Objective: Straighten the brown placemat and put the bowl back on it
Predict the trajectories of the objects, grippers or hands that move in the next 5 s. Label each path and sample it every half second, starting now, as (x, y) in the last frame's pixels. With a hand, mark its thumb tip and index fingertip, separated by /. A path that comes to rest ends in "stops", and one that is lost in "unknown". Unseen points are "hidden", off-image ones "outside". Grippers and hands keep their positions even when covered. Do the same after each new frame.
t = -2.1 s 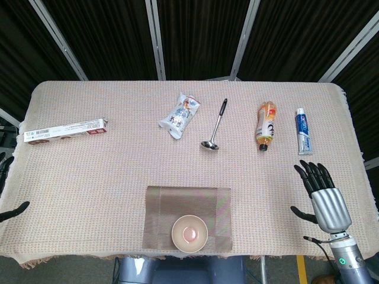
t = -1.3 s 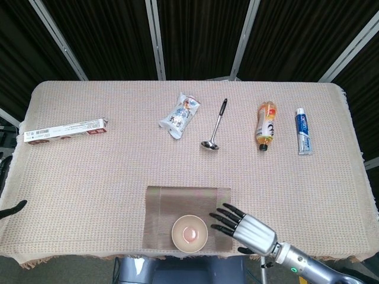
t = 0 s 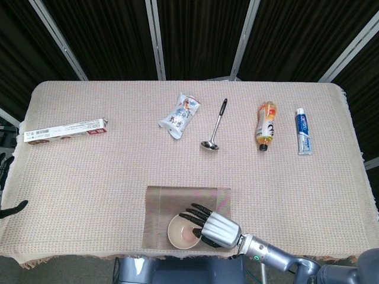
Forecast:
beige bowl: (185, 231) (204, 193) (260, 163) (288, 171) (293, 180) stops
left robot hand: (27, 201)/(14, 157) (28, 202)/(15, 157) (29, 201)/(15, 157) (33, 202)/(20, 158) (47, 206)/(41, 162) (87, 218)/(96, 185) (125, 234)/(143, 218) (135, 243)/(153, 230) (142, 246)/(160, 236) (144, 247)/(162, 237) (146, 249)/(164, 240)
right robot hand: (201, 238)/(195, 233) (220, 204)/(216, 198) (272, 176)/(269, 169) (296, 184)/(293, 166) (300, 198)/(301, 158) (304, 204)/(313, 160) (309, 205)/(319, 162) (313, 203)/(324, 161) (315, 202)/(327, 160) stops

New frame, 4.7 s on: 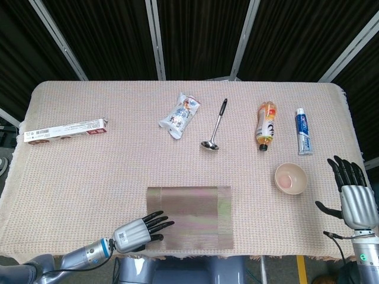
brown placemat: (189, 218) (190, 218) (191, 218) (191, 218) (191, 217) (191, 217) (191, 217) (190, 217) (189, 215) (186, 198) (175, 184)
left robot hand: (145, 247)/(163, 238) (147, 250)/(164, 241) (149, 251)/(166, 243) (151, 251)/(167, 242) (151, 248)/(166, 240) (152, 246)/(165, 240) (155, 242)/(162, 240) (157, 230)/(161, 231) (163, 196)/(167, 195) (146, 157)/(150, 153) (113, 151)/(113, 129)

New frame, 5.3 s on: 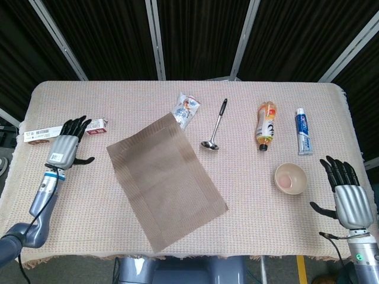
brown placemat: (166, 180) (166, 180) (166, 180) (166, 180) (166, 180) (163, 179) (161, 179) (161, 179) (161, 180) (178, 187) (198, 191)
left robot hand: (94, 159)/(91, 120) (70, 177)/(63, 135) (50, 187)/(40, 144) (48, 189)/(38, 146) (50, 190)/(41, 146) (51, 190)/(42, 146) (52, 190)/(43, 147) (52, 191)/(44, 147) (53, 192)/(45, 147) (55, 192)/(48, 148) (58, 193)/(52, 149)
right robot hand: (310, 203)/(320, 160) (272, 211)/(259, 173) (241, 213)/(218, 186) (232, 215)/(207, 193) (225, 214)/(201, 192) (216, 210)/(195, 188) (216, 208)/(195, 188) (215, 205)/(200, 192) (211, 203)/(205, 197) (226, 200)/(220, 195) (246, 187)/(234, 178)

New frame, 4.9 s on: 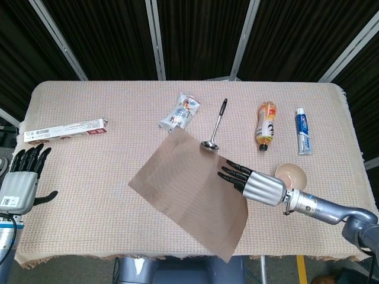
brown placemat: (196, 192) (205, 189) (209, 188) (209, 188) (209, 188) (210, 188) (211, 188) (211, 188) (213, 189) (214, 189) (210, 195)
left robot hand: (57, 192)/(50, 149) (60, 193)/(56, 151) (75, 193)/(78, 154) (109, 190)/(124, 163) (136, 194)/(155, 175) (143, 195)/(165, 178) (147, 196)/(168, 181) (149, 195)/(165, 184) (151, 196)/(159, 191) (153, 196)/(156, 196) (149, 211)/(152, 210)
right robot hand: (242, 192)/(235, 186) (255, 171)/(233, 154) (277, 168)/(257, 136) (302, 193)/(306, 150) (306, 205)/(316, 163) (306, 204)/(316, 162) stops

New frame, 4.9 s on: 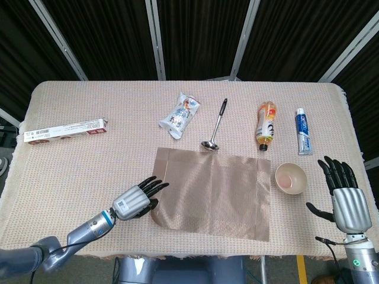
beige bowl: (291, 179) (291, 179) (291, 179) (291, 179) (291, 179) (291, 179) (291, 179) (286, 172) (249, 173) (205, 194) (194, 198)
brown placemat: (211, 194) (200, 202) (189, 205) (187, 207) stops
left robot hand: (150, 208)/(153, 208) (142, 225)/(144, 225) (129, 227)/(132, 225) (126, 232)/(129, 231) (113, 232)/(136, 198) (96, 193)/(103, 153) (76, 181)/(73, 138) (60, 178)/(50, 134) (56, 178)/(45, 134) stops
right robot hand: (307, 204)/(319, 160) (306, 204)/(318, 161) (306, 205)/(318, 162) (306, 205)/(318, 162) (303, 206)/(311, 164) (294, 209)/(294, 173) (288, 205)/(286, 181) (281, 191)/(282, 182) (252, 192)/(251, 186) (216, 209)/(206, 199) (205, 209)/(195, 201)

